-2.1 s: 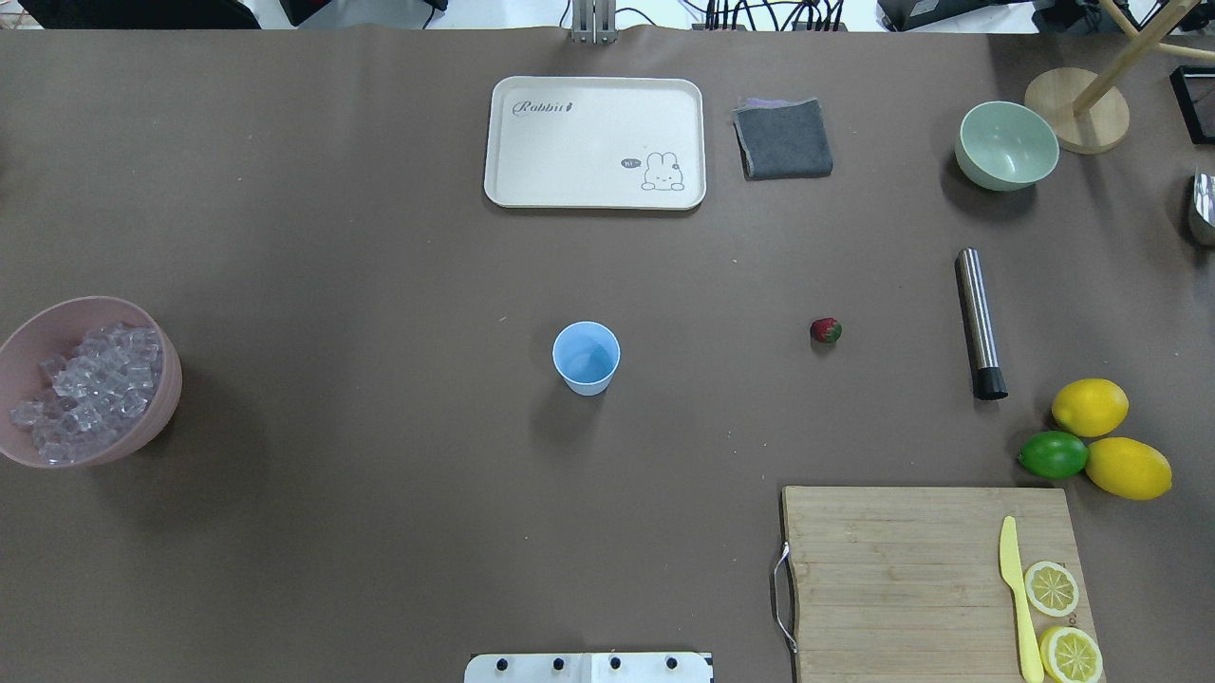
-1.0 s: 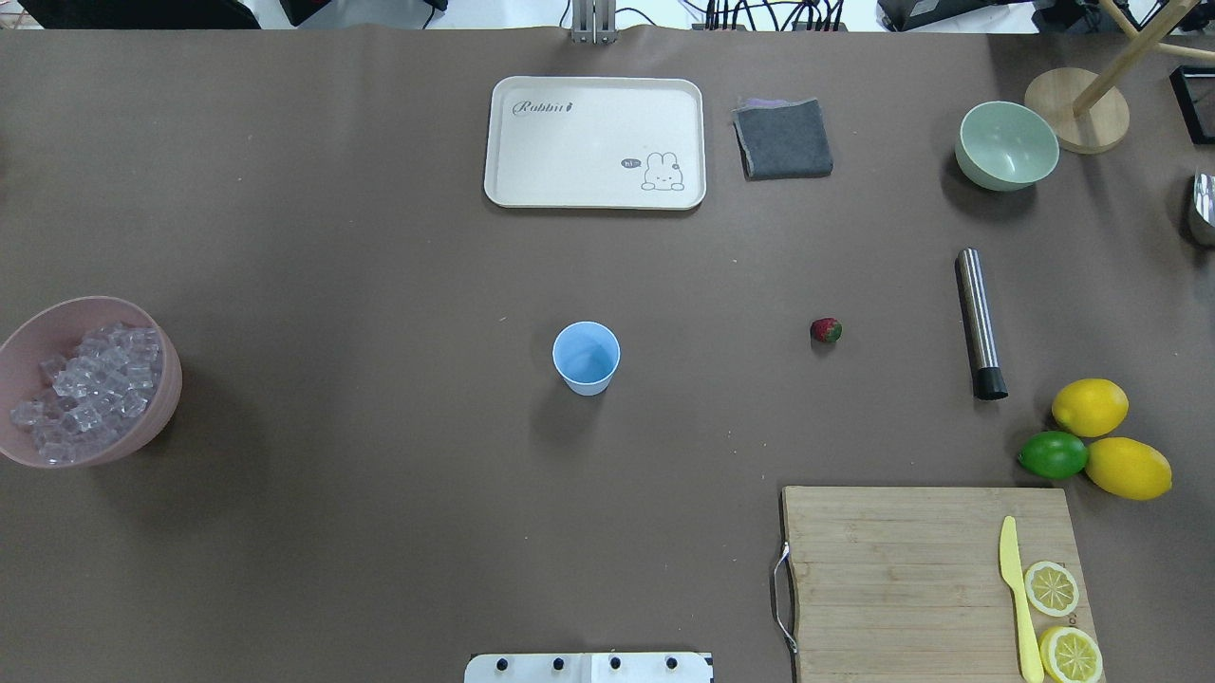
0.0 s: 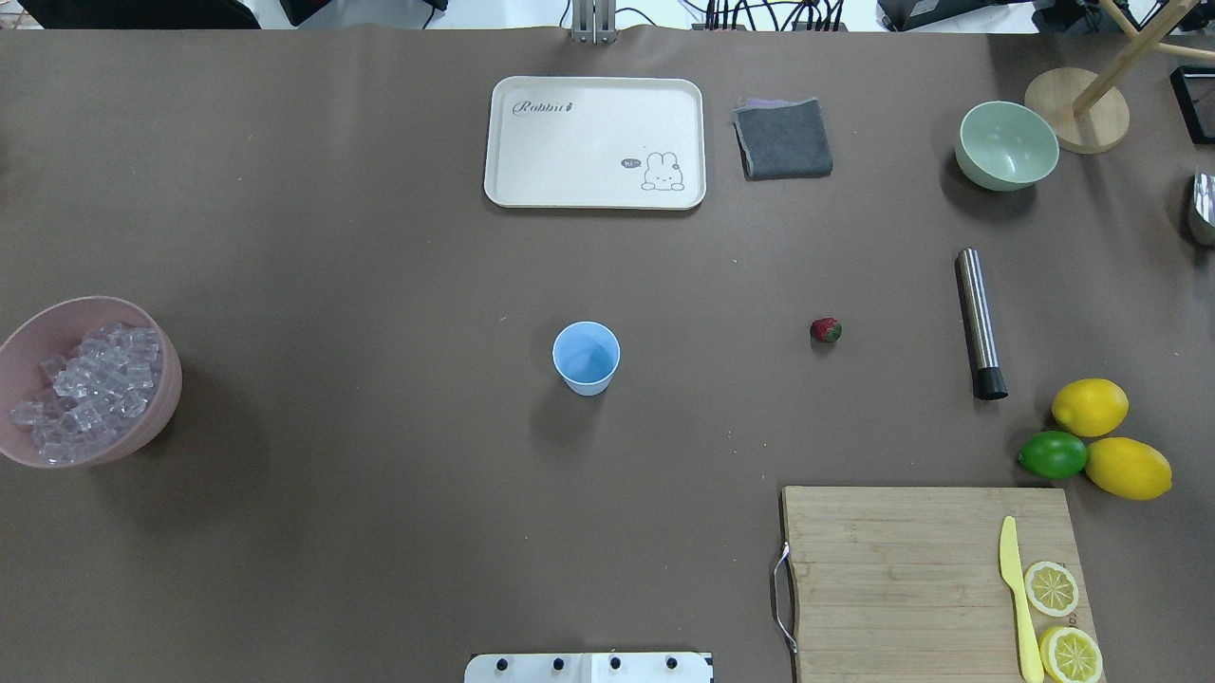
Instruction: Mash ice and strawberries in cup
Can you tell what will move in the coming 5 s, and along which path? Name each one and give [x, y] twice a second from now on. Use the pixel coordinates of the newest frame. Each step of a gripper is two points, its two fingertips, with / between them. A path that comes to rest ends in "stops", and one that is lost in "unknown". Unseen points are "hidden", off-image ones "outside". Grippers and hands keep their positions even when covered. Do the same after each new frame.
robot's left gripper: outside outside outside/[38, 145] [63, 206]/[117, 235] [70, 292]/[110, 331] [58, 345]/[92, 389] [61, 358]/[92, 401] [70, 361]/[101, 406] [69, 359]/[102, 404] [82, 373]/[101, 399] [83, 369]/[103, 395]

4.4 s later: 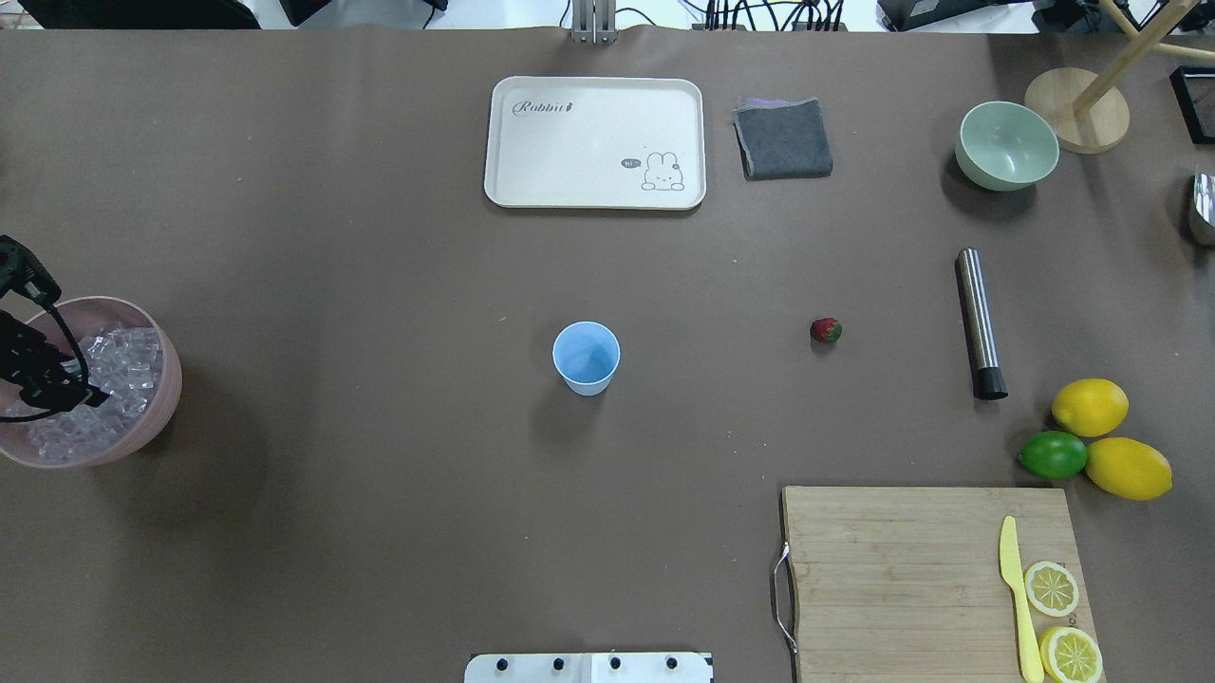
clear ice cube: [93, 391] [88, 376] [83, 362] [69, 326] [131, 258] [256, 238] [393, 255] [509, 319] [588, 375] [590, 364] [591, 353]
robot's left gripper: [79, 371]/[102, 400] [83, 370]/[102, 396] [77, 353]/[96, 378] [67, 316]/[85, 340] [129, 257]/[146, 278] [265, 229]/[283, 247] [386, 247]/[409, 263] [498, 307]/[526, 325] [567, 357]/[597, 377] [584, 345]/[615, 364] [571, 321]/[602, 339]

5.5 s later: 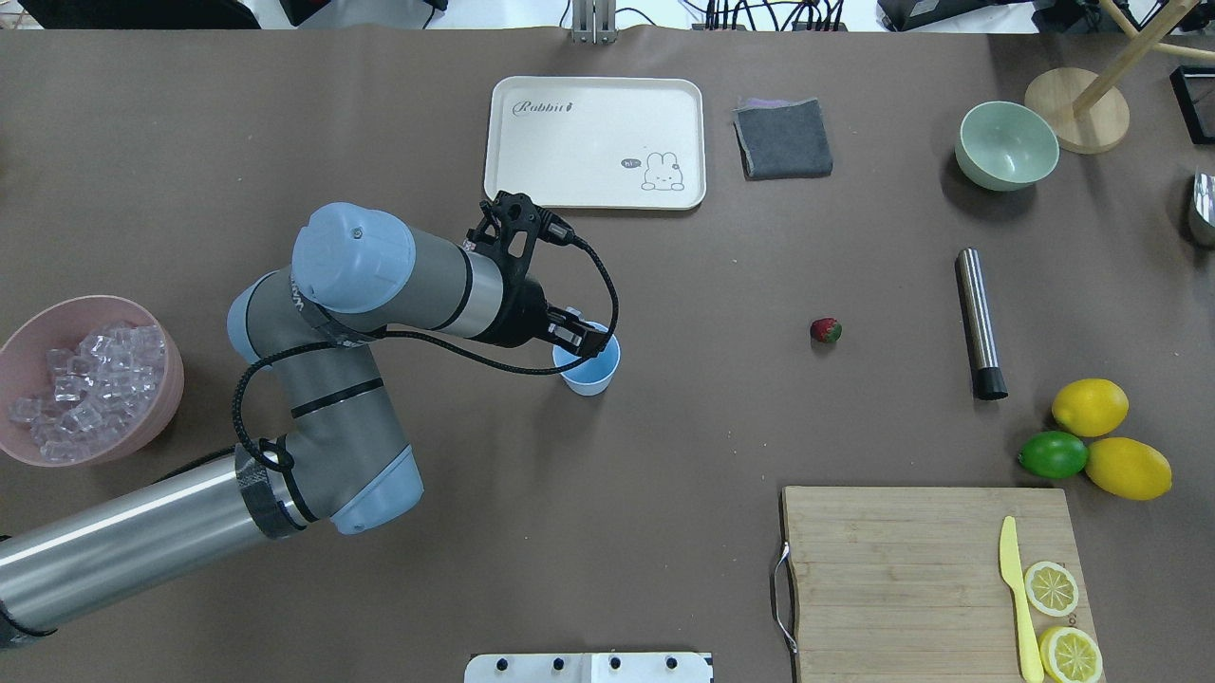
robot's left gripper: [571, 324]/[602, 341] [563, 321]/[608, 347] [541, 306]/[594, 337] [445, 251]/[492, 279] [328, 214]/[364, 250] [195, 207]/[218, 251] [95, 238]/[114, 281] [47, 280]/[59, 330] [30, 297]/[38, 350] [38, 309]/[45, 360] [52, 331]/[56, 379]

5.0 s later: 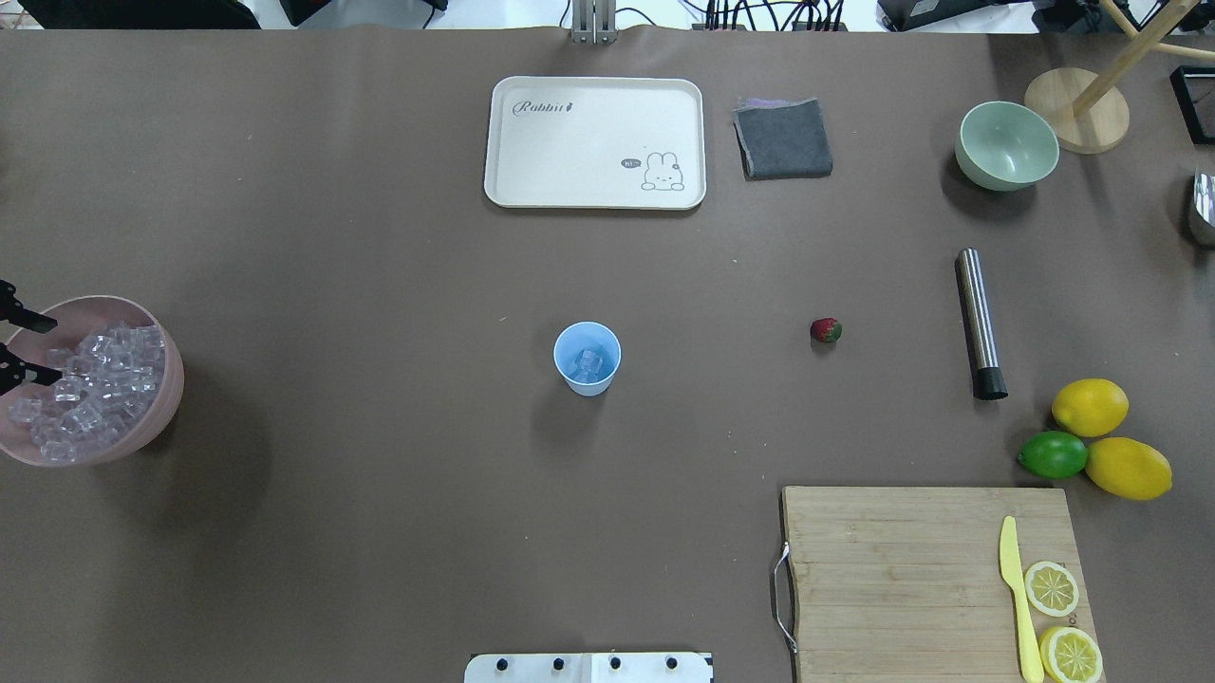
clear ice cube: [68, 389] [68, 389] [68, 389] [68, 389] [72, 384] [75, 355] [101, 298] [197, 282] [327, 292] [457, 302] [514, 325]
robot's left gripper: [51, 330]/[55, 378] [55, 349]/[57, 397] [66, 361]/[68, 409] [67, 373]/[68, 410] [72, 381]/[73, 399] [75, 357]/[76, 374] [97, 295]/[98, 312] [163, 232]/[168, 247] [294, 231]/[301, 244] [452, 294]/[462, 306] [532, 340]/[544, 352]

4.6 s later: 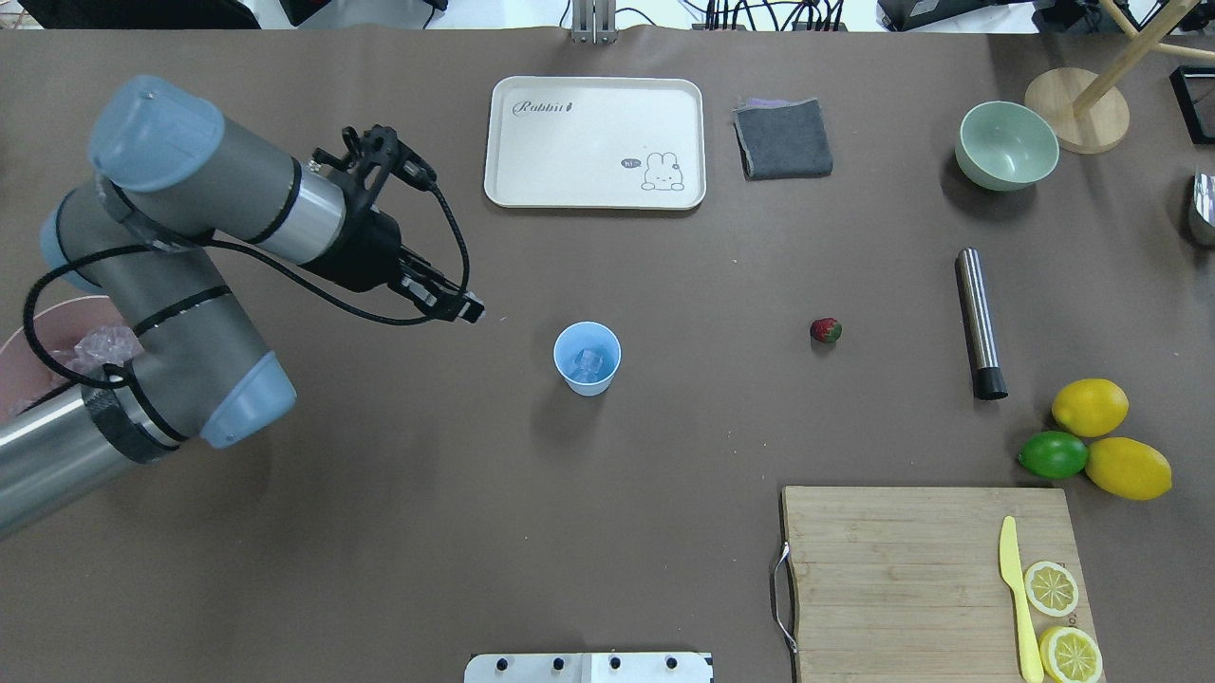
clear ice cube: [471, 304] [519, 328] [567, 352] [583, 358] [582, 366] stops
robot's left gripper: [464, 301]/[475, 313] [538, 343]/[550, 354] [565, 347]/[578, 359] [576, 345]/[590, 357] [560, 327]/[601, 364] [486, 273]/[531, 315] [298, 181]/[340, 221] [46, 100]/[102, 143] outside outside outside
robot's right gripper: outside outside outside outside outside outside outside outside outside [1133, 156]/[1213, 152] [980, 171]/[1058, 164]

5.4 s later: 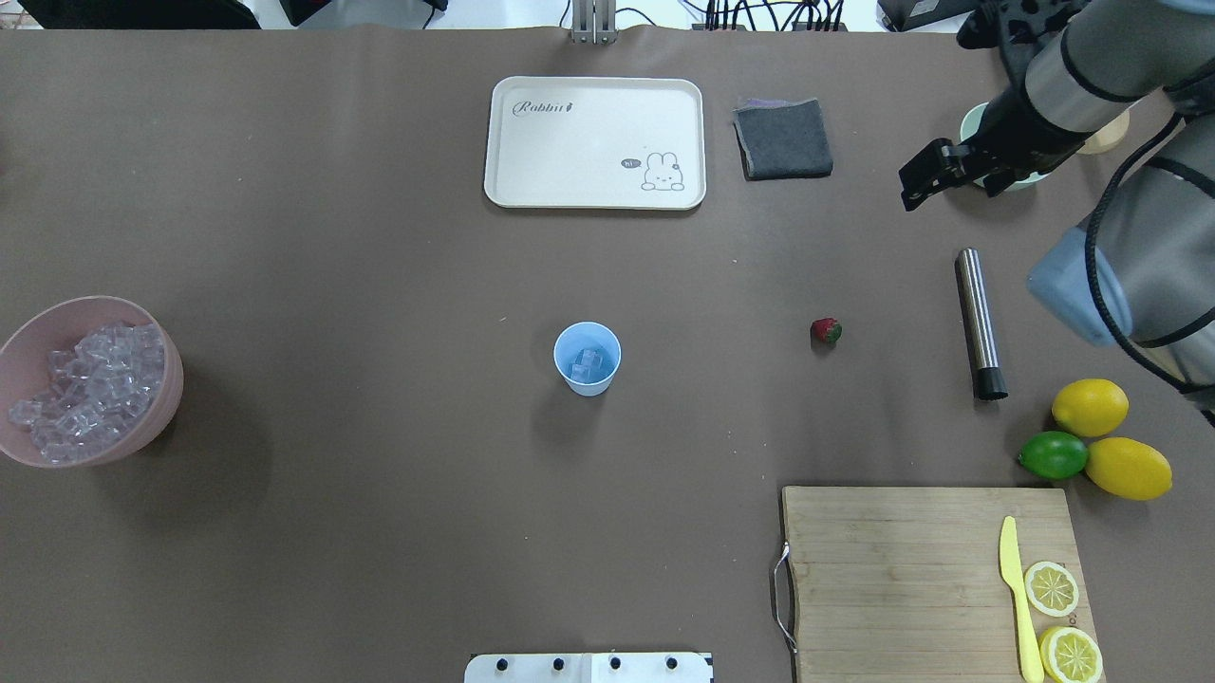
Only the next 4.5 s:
red strawberry: [826, 330] [826, 330] [826, 330] [826, 330] [826, 330] [826, 330] [826, 330] [824, 326] [830, 300] [831, 245]
robot's right gripper: [905, 206]/[980, 192] [839, 274]/[910, 255] [812, 319]/[877, 298] [793, 329]/[853, 311] [791, 330]/[848, 313] [806, 329]/[843, 318] [806, 328]/[843, 317] [810, 322]/[829, 316] [814, 294]/[833, 288] [815, 233]/[835, 228]

